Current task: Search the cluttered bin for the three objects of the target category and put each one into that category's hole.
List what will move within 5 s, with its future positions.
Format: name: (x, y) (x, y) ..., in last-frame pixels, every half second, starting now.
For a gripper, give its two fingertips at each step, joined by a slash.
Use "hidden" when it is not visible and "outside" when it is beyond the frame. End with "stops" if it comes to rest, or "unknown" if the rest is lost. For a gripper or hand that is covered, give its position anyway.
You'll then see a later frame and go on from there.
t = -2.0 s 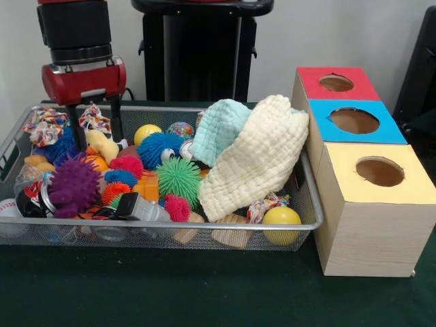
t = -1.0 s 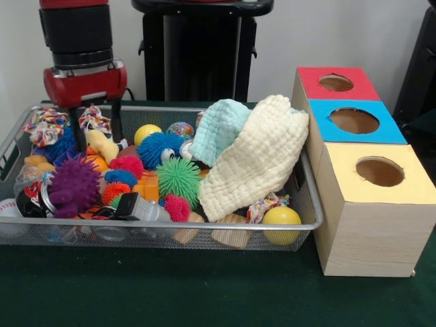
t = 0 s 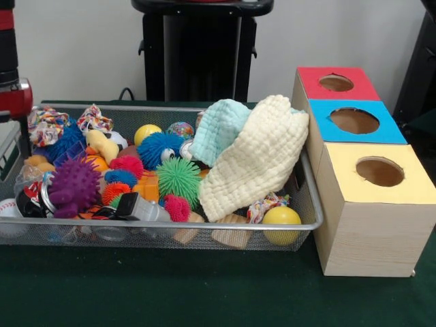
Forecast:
robot gripper: (0, 167)/(27, 158) (0, 176)/(34, 167) (0, 175)/(35, 165) (0, 168)/(25, 158) (7, 156)/(40, 148) (37, 156)/(69, 146) (48, 170)/(80, 159) (44, 172)/(74, 163) (37, 170)/(67, 161) (40, 174)/(70, 164) (36, 175)/(68, 166)

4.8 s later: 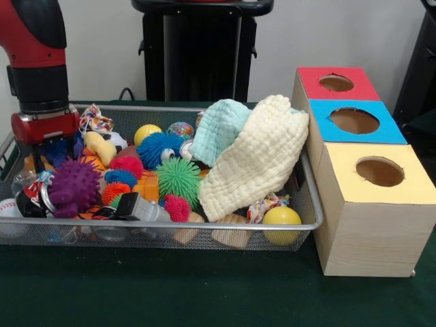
robot gripper: (40, 174)/(71, 166) (29, 175)/(61, 168) (21, 173)/(52, 167) (8, 165)/(39, 158) (1, 155)/(28, 148) (0, 153)/(29, 146) (10, 159)/(43, 152) (23, 167)/(56, 159) (23, 173)/(57, 164) (13, 179)/(48, 171) (10, 181)/(45, 173)

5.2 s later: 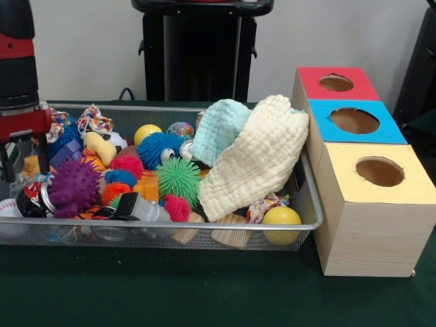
robot gripper: (10, 181)/(45, 173) (11, 186)/(46, 178) (9, 193)/(44, 185) (8, 195)/(43, 186) (1, 185)/(28, 177) (0, 178)/(10, 169) (0, 171)/(17, 164) (5, 170)/(34, 162) (16, 171)/(49, 163) (24, 174)/(57, 164) (31, 179)/(61, 166)

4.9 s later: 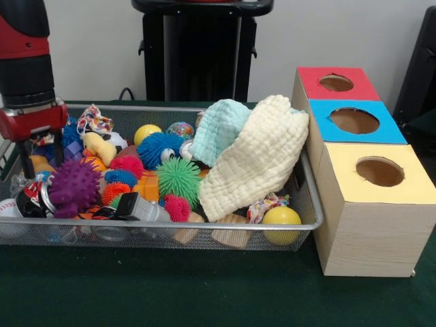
robot gripper: (30, 178)/(60, 166) (37, 183)/(64, 167) (38, 183)/(65, 168) (32, 183)/(60, 169) (33, 183)/(59, 168) (33, 183)/(59, 168) (32, 186)/(58, 171) (29, 189)/(55, 175) (26, 191)/(52, 178) (25, 191)/(51, 178) (21, 193)/(48, 179)

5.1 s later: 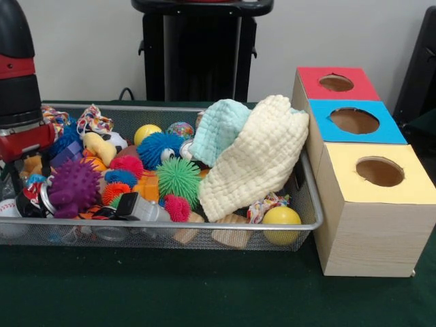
crushed clear plastic bottle with blue label: (31, 187) (30, 186) (27, 183) (18, 174) (5, 160) (0, 140) (22, 116) (64, 93) (103, 82) (134, 81) (168, 87)
robot gripper: (20, 193)/(48, 179) (22, 193)/(40, 181) (20, 193)/(37, 180) (11, 182)/(28, 168) (3, 166)/(16, 152) (0, 145)/(10, 131) (16, 120)/(32, 107) (53, 98)/(75, 83) (92, 86)/(114, 71) (123, 86)/(143, 69) (158, 91)/(177, 73)

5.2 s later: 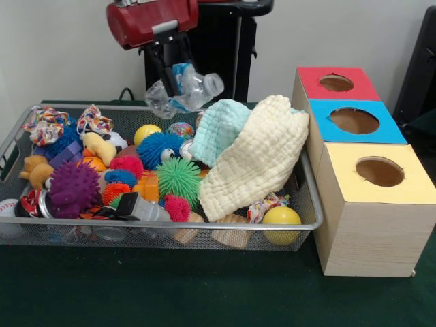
crushed clear plastic bottle with blue label: (183, 91) (233, 71) (295, 40) (342, 23) (381, 25) (378, 52) (365, 77) (360, 81) (361, 84) (365, 91) (371, 96)
robot gripper: (174, 95)/(192, 76) (225, 77)/(243, 56) (286, 46)/(305, 22) (334, 28)/(352, 5) (373, 28)/(392, 5) (371, 56)/(388, 33) (360, 82)/(376, 60) (355, 85)/(371, 64) (356, 88)/(372, 67) (361, 95)/(376, 75) (366, 100)/(382, 80)

